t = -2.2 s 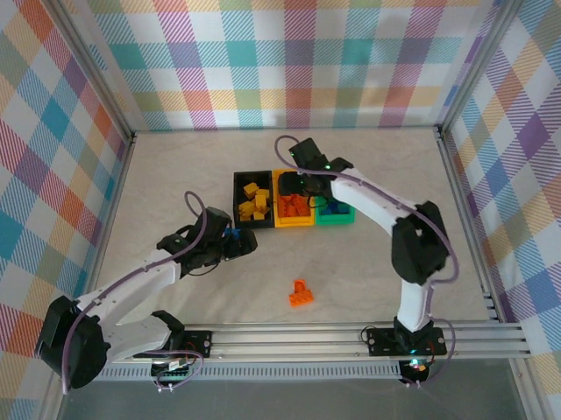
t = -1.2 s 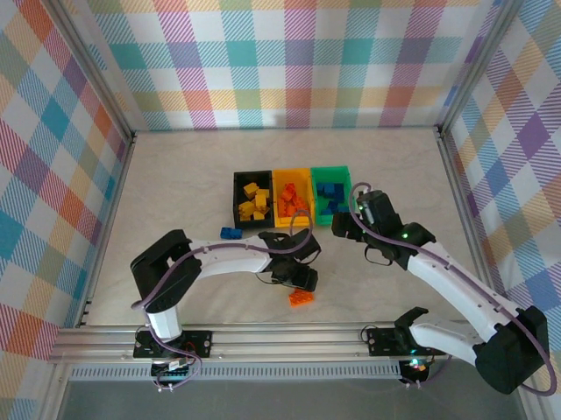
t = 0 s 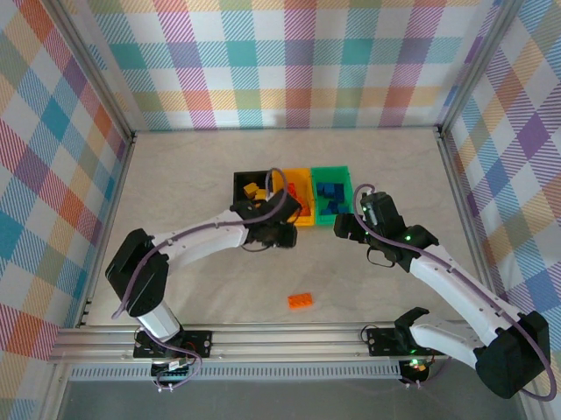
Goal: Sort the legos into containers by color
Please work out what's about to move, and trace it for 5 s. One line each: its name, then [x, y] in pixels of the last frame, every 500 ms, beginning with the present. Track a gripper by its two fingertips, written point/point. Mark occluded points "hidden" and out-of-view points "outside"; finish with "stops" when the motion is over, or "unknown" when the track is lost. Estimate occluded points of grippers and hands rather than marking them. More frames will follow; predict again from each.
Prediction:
blue lego brick: hidden [236, 234] [236, 234] [236, 234] hidden hidden hidden [236, 234] [236, 234] [236, 234] [243, 244]
robot's left gripper: [279, 237]/[289, 238] [292, 196]/[304, 196] [285, 192]/[313, 190] [227, 225]/[256, 216] [214, 241]/[241, 228] [213, 241]/[240, 228] [208, 249]/[234, 235] [206, 250]/[231, 235] [206, 239]/[220, 224] [217, 224]/[223, 217] [230, 230]/[233, 227]
robot's right gripper: [341, 222]/[367, 226] [342, 224]/[367, 228] [320, 254]/[343, 252] [289, 301]/[309, 286] [290, 313]/[305, 295] [301, 305]/[307, 298] [281, 218]/[290, 214] [284, 185]/[295, 184] [279, 188]/[300, 187] [288, 197]/[308, 197] [289, 198]/[308, 198]

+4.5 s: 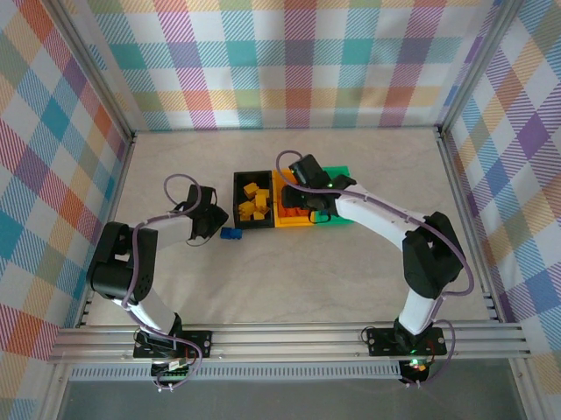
blue lego brick: [236, 234] [243, 244] [251, 254] [257, 263] [259, 265] hidden hidden hidden hidden hidden hidden
robot's left gripper: [217, 224]/[223, 217] [230, 230]/[234, 227] [245, 257]/[250, 253] [212, 264]/[231, 246] [201, 269]/[222, 249] [207, 259]/[232, 242] [238, 244]/[263, 239] [243, 241]/[267, 237] [243, 241]/[267, 237] [248, 237]/[259, 236] [279, 214]/[289, 213]
robot's right gripper: [288, 197]/[308, 197] [289, 198]/[308, 198] [279, 217]/[300, 215] [246, 254]/[269, 244] [255, 266]/[272, 257] [272, 259]/[281, 256] [298, 232]/[307, 231] [330, 196]/[340, 198] [322, 186]/[341, 189] [330, 193]/[350, 197] [340, 199]/[362, 203]

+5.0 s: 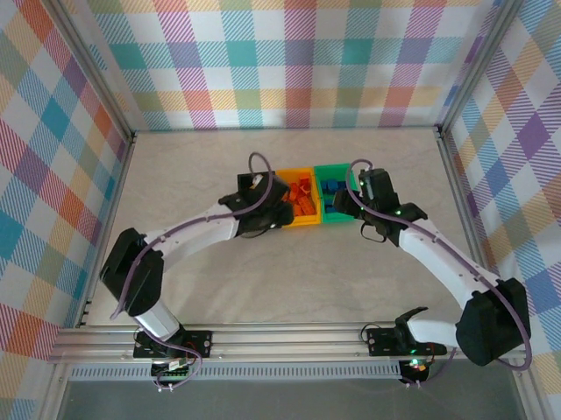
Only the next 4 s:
robot's left gripper: [278, 215]/[288, 214] [331, 178]/[340, 178] [328, 186]/[339, 186] [310, 186]/[341, 187] [184, 192]/[216, 182] [165, 220]/[195, 214] [173, 211]/[202, 206] stops
robot's right gripper: [340, 198]/[361, 203] [352, 208]/[375, 214] [355, 207]/[378, 214] [351, 205]/[381, 214] [351, 205]/[380, 214] [354, 206]/[384, 215] [359, 210]/[390, 217] [394, 206]/[425, 215] [374, 204]/[403, 207]

